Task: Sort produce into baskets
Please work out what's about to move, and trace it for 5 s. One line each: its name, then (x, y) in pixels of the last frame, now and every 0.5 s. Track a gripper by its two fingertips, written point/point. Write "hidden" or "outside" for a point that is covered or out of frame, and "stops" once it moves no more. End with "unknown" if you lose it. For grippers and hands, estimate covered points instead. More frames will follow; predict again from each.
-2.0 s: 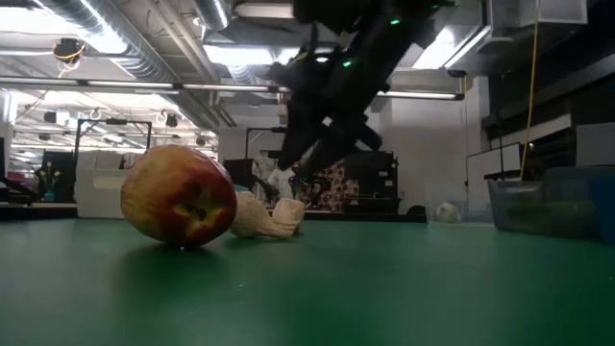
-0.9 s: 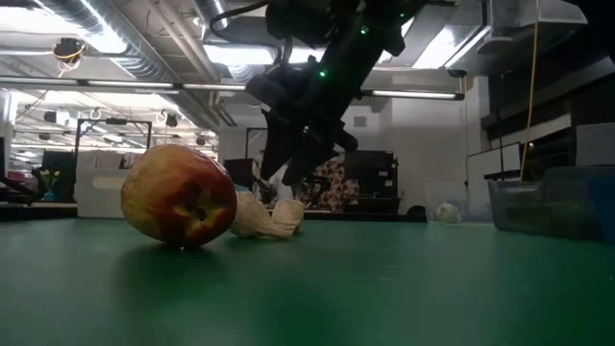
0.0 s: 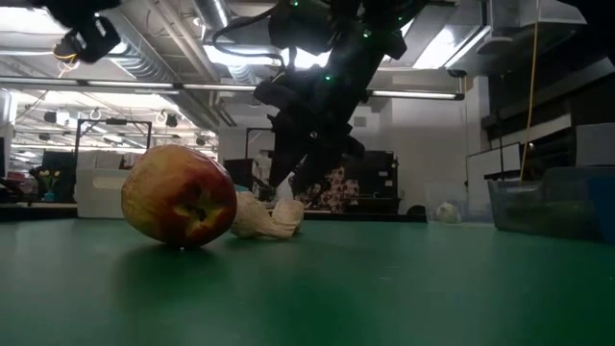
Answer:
small beige garlic piece: (287, 215) (287, 215) (298, 216) (312, 216) (358, 196) (407, 174) (449, 157) (450, 174) (456, 212) (464, 213) (469, 213)
robot's left gripper: outside (114, 58)/(90, 19) (117, 71)/(96, 33) (120, 73)/(101, 36) (124, 80)/(107, 47) (122, 86)/(105, 55) (122, 86)/(105, 55) (122, 89)/(105, 60) stops
robot's right gripper: (273, 184)/(296, 192) (267, 174)/(307, 188) (273, 227)/(317, 232) (294, 230)/(315, 232) (375, 172)/(387, 167) (429, 147)/(440, 141) (438, 169)/(451, 166) (438, 179)/(452, 177) (432, 167)/(457, 167) (332, 69)/(344, 89) (280, 117)/(288, 124)

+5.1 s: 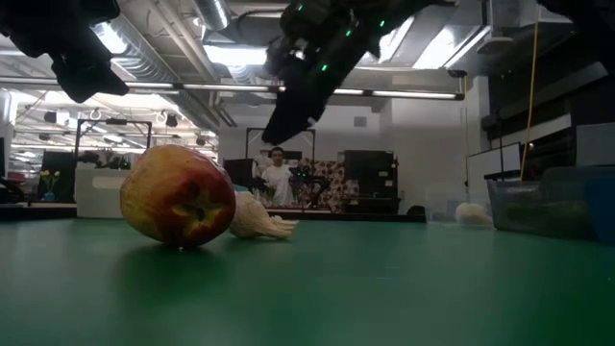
white garlic bulb: hidden hidden hidden hidden hidden (238, 191) (345, 145) (423, 147) (445, 190) (442, 209) (442, 209)
robot's left gripper: (125, 89)/(110, 61) (143, 90)/(135, 68) (148, 90)/(143, 69) (148, 92)/(143, 73) (149, 121)/(147, 108) (149, 134)/(150, 122) (154, 128)/(154, 116) (154, 129)/(154, 117) (154, 128)/(154, 116) (164, 127)/(166, 120) (146, 91)/(101, 59)
robot's right gripper: (264, 137)/(273, 142) (237, 186)/(249, 186) (238, 202)/(250, 200) (233, 222)/(246, 217) (240, 224)/(244, 222) (253, 207)/(253, 207) (353, 151)/(353, 150) (448, 144)/(449, 143) (478, 175)/(480, 173) (447, 147)/(456, 149) (405, 75)/(407, 90)

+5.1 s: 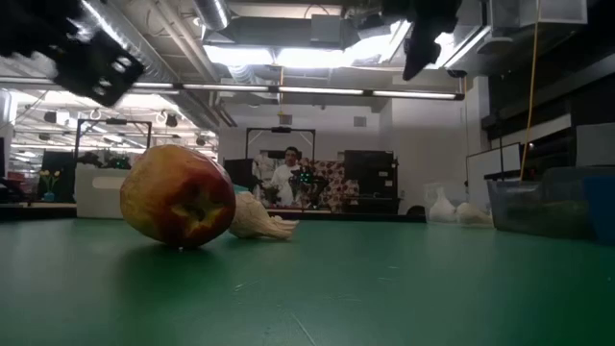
red apple: hidden hidden hidden hidden hidden hidden hidden hidden hidden (13, 171) (137, 124)
robot's left gripper: (96, 77)/(23, 30) outside (8, 37)/outside (40, 41)/outside (61, 38)/outside outside outside outside outside outside (177, 129)/(168, 128)
robot's right gripper: (408, 65)/(406, 82) (414, 44)/(407, 62) (413, 47)/(406, 64) (412, 47)/(407, 64) (412, 47)/(407, 64) (412, 47)/(407, 64) (413, 65)/(408, 80) (419, 85)/(414, 98) stops

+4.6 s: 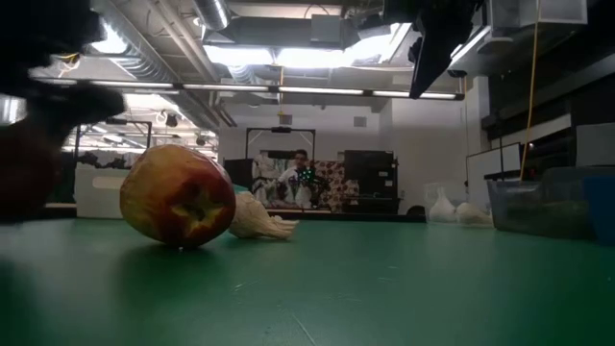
red apple: (13, 171) (168, 113) (214, 124) hidden hidden hidden hidden hidden hidden hidden hidden
robot's left gripper: (31, 205)/outside (192, 121)/(194, 120) (214, 132)/(229, 130) (202, 188)/(218, 190) (209, 191)/(226, 192) (208, 179)/(224, 181) (213, 79)/(190, 57) (222, 64)/(147, 40) (228, 163)/(147, 161) (233, 203)/(154, 199) (228, 223)/(150, 221)

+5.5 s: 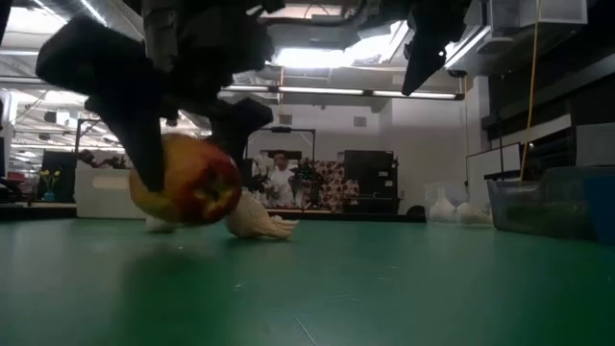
red-yellow apple: (185, 180) (199, 125) (211, 128) (208, 141) (206, 163) (207, 173) (206, 174) (203, 174) (208, 175) (208, 175) (214, 176)
robot's left gripper: (227, 193)/(163, 186) (225, 135)/(198, 127) (217, 131)/(226, 136) (200, 143)/(223, 144) (200, 171)/(226, 173) (202, 178)/(229, 181) (205, 177)/(230, 182) (202, 179)/(227, 184) (207, 181)/(232, 183) (206, 182)/(231, 183) (216, 182)/(238, 182)

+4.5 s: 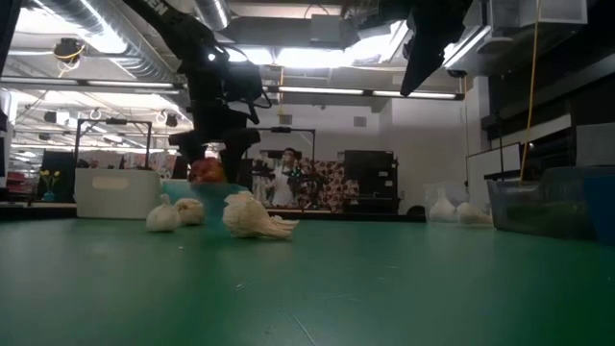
red-yellow apple: (208, 175) (214, 176) (214, 188) (214, 188) (214, 188) (214, 188) hidden hidden hidden (214, 188) (214, 188)
robot's left gripper: (206, 182)/(231, 183) (216, 182)/(238, 182) (217, 182)/(238, 182) (224, 128)/(238, 115) (211, 140)/(210, 122) (256, 134)/(249, 120) (262, 191)/(255, 195) (256, 217)/(250, 224) (262, 206)/(261, 206) (273, 51)/(279, 42) outside
robot's right gripper: (407, 82)/(404, 95) (407, 82)/(404, 95) (413, 84)/(409, 97) (413, 85)/(410, 97) (411, 97)/(407, 108) (407, 145)/(404, 151) (392, 139)/(390, 148) (391, 138)/(391, 148) (384, 134)/(383, 143) (341, 9)/(339, 28) outside

